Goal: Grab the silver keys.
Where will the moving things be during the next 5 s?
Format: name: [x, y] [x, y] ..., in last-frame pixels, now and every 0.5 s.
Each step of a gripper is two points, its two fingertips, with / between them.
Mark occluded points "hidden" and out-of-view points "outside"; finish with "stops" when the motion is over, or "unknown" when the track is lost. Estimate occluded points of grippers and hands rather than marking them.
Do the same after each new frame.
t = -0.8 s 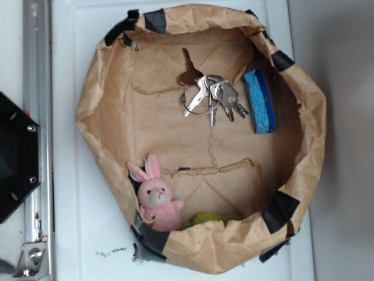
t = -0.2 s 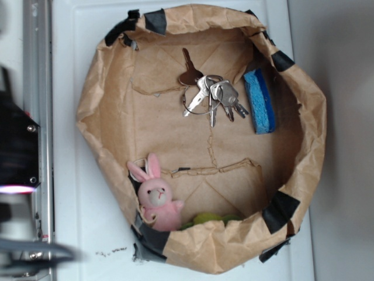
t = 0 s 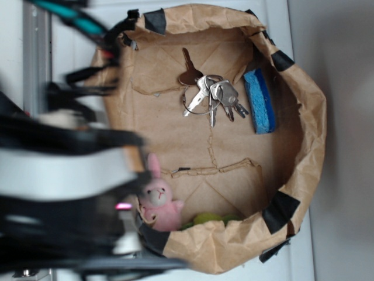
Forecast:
robot's right gripper: [101, 140]/[116, 220] [185, 103]/[198, 171] [183, 91]/[198, 146] [183, 104]/[201, 156] [183, 103]/[201, 155] [184, 103]/[202, 155] [196, 104]/[215, 152] [203, 103]/[221, 150] [208, 85]/[226, 131] [209, 87]/[223, 123] [213, 96]/[219, 113]

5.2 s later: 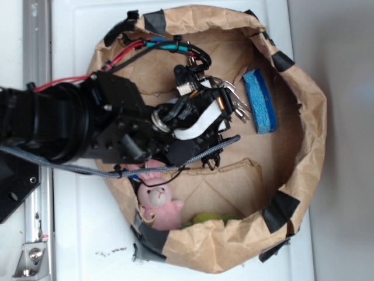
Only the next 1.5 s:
robot's right gripper: [214, 98]/[219, 111] [207, 99]/[211, 112] [197, 105]/[202, 121] [211, 99]/[217, 114]

